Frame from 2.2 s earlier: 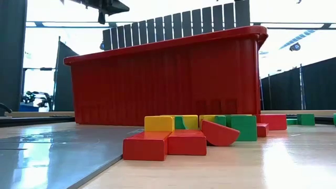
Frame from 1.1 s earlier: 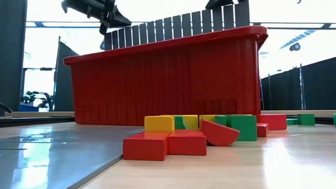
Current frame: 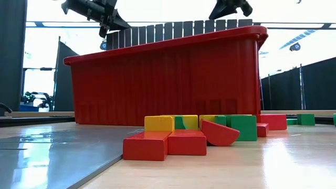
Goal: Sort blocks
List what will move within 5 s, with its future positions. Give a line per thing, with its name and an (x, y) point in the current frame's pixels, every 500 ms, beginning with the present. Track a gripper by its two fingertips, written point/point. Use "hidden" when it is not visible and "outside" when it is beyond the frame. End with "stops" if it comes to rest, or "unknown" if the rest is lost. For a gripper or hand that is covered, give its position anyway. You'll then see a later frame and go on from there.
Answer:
gray comb-like divider: (177, 67) (176, 72) (175, 77) hidden hidden hidden hidden hidden hidden hidden hidden
left gripper: (131, 26)/(130, 28) (131, 35)/(129, 37) (131, 44)/(129, 46) (133, 35)/(132, 37) (131, 21)/(130, 23) (121, 8)/(120, 10) (102, 9)/(100, 12) (87, 18)/(84, 20) outside outside outside
right gripper: (209, 18)/(212, 19) (214, 13)/(217, 15) (219, 9)/(222, 11) (219, 9)/(221, 11) (217, 6)/(219, 8) (214, 1)/(216, 2) (214, 1)/(216, 2) (214, 1)/(216, 2) (213, 0)/(215, 2) (212, 0)/(215, 1) outside

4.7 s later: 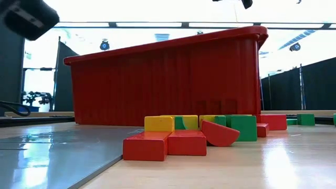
red half-round block: (219, 133) (219, 133) (219, 133) (219, 133) (222, 134) (226, 135) stops
green cube block: (243, 128) (243, 128) (243, 128) (243, 128) (248, 128) (258, 129) stops
green arch block: (180, 127) (180, 127) (180, 127) (180, 127) (183, 127) (189, 127) stops
yellow block: (186, 125) (186, 125) (186, 125) (186, 125) (190, 125) (198, 125) stops
yellow block: (210, 125) (210, 125) (210, 125) (210, 125) (215, 125) (224, 125) stops
small green block: (221, 126) (221, 126) (221, 126) (221, 126) (225, 126) (232, 126) stops

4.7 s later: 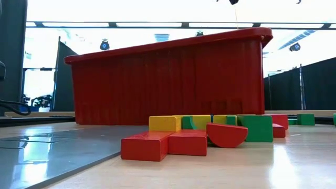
red plastic bin: (173, 81) (173, 81) (173, 81) (173, 81) (173, 81) (173, 81) (173, 81) (173, 81) (173, 81) (174, 81) (181, 85)
glossy gray slotted divider: (53, 148) (53, 148) (53, 148) (54, 148) (54, 149) (53, 148) (52, 148) (51, 148) (56, 149) (70, 154) (118, 156)
red rectangular block: (145, 146) (145, 146) (145, 146) (145, 146) (145, 146) (145, 146) (145, 146) (145, 146) (145, 146) (162, 147) (238, 145)
red rectangular block: (188, 143) (188, 143) (188, 143) (188, 143) (188, 143) (188, 143) (188, 143) (188, 143) (188, 143) (201, 143) (273, 144)
red half-round block: (226, 135) (226, 135) (226, 135) (226, 135) (226, 135) (226, 135) (226, 135) (226, 135) (226, 135) (232, 134) (290, 133)
yellow block: (164, 129) (164, 129) (164, 129) (164, 129) (164, 129) (164, 129) (164, 129) (164, 129) (164, 129) (166, 129) (216, 129)
green cube block: (258, 129) (258, 129) (258, 129) (258, 129) (258, 129) (258, 129) (258, 129) (258, 129) (258, 129) (258, 129) (298, 127)
green arch block: (189, 127) (189, 127) (189, 127) (189, 127) (189, 127) (189, 127) (189, 127) (189, 127) (189, 127) (189, 127) (238, 127)
yellow block: (198, 125) (198, 125) (198, 125) (198, 125) (198, 125) (198, 125) (198, 125) (198, 125) (198, 125) (198, 125) (243, 125)
yellow block: (224, 125) (224, 125) (224, 125) (224, 125) (224, 125) (224, 125) (224, 125) (224, 125) (224, 125) (224, 125) (261, 125)
small green block: (232, 126) (232, 126) (232, 126) (232, 126) (232, 126) (232, 126) (232, 126) (232, 126) (232, 126) (232, 126) (272, 125)
right gripper: outside outside (166, 3)/(169, 6) (162, 17)/(166, 21) (161, 21)/(165, 25) stops

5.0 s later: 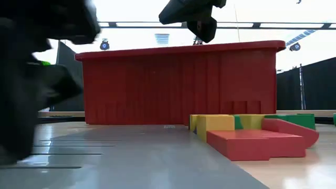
glossy gray slotted divider: (118, 156) (112, 156) (93, 155) (66, 149) (52, 145) (51, 145) (51, 145) (51, 146) (60, 145) (71, 145) (74, 144)
green cube block: (298, 127) (299, 127) (299, 127) (299, 127) (299, 127) (299, 127) (299, 127) (299, 127) (303, 128) (309, 128) (313, 129)
yellow block: (243, 125) (243, 125) (243, 125) (243, 125) (243, 125) (243, 125) (243, 125) (243, 125) (245, 125) (248, 125) (250, 125)
yellow block: (261, 125) (261, 125) (261, 125) (261, 125) (261, 125) (261, 125) (261, 125) (261, 125) (266, 125) (271, 125) (276, 125)
small green block: (272, 125) (272, 125) (272, 125) (272, 125) (272, 125) (272, 125) (272, 125) (272, 125) (275, 126) (278, 126) (281, 126)
left gripper: (24, 157)/(10, 162) (33, 155)/(22, 159) outside outside outside outside outside outside outside outside outside
right gripper: (159, 19)/(163, 24) (161, 22)/(165, 26) (189, 49)/(194, 52) (201, 65)/(205, 67) (169, 47)/(174, 50) (123, 56)/(128, 60) (97, 93)/(103, 97) (106, 126)/(111, 130) (117, 136)/(123, 139) (127, 139)/(135, 143) (131, 131)/(138, 134)

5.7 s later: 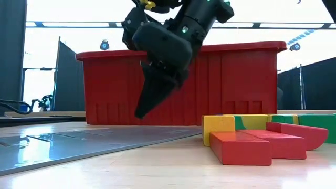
right gripper: (135, 115)/(141, 118) (144, 122)/(149, 124) (147, 126)/(152, 129) (150, 131)/(155, 134) (146, 132)/(152, 134) (146, 132)/(151, 134) (142, 130)/(147, 134) (136, 128)/(143, 132) (132, 125)/(139, 129) (129, 123)/(137, 128) (127, 122)/(135, 127)

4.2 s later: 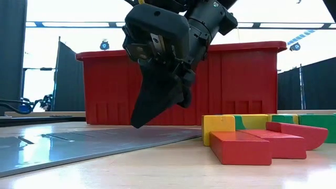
glossy gray slotted divider: (76, 144) (76, 144) (76, 144) (76, 144) (79, 146) (80, 148) (81, 149) (82, 149) stops
red rectangular block: (241, 149) (241, 149) (241, 149) (241, 149) (240, 150) (237, 153) stops
red half-round block: (298, 135) (298, 135) (298, 135) (298, 135) (300, 136) (306, 136) stops
yellow block: (218, 131) (218, 131) (218, 131) (218, 131) (222, 131) (227, 131) stops
green cube block: (319, 129) (319, 129) (319, 129) (319, 129) (320, 129) (325, 129) (327, 129) stops
green arch block: (239, 127) (239, 127) (239, 127) (239, 127) (242, 127) (251, 127) (253, 127) stops
small green block: (284, 126) (284, 126) (284, 126) (284, 126) (287, 126) (301, 126) (303, 126) stops
right gripper: (131, 124)/(138, 128) (128, 122)/(136, 127) (130, 124)/(138, 129) (146, 133)/(153, 136) (131, 136)/(138, 140) (122, 139)/(130, 143) (120, 139)/(129, 143) (121, 139)/(130, 143) stops

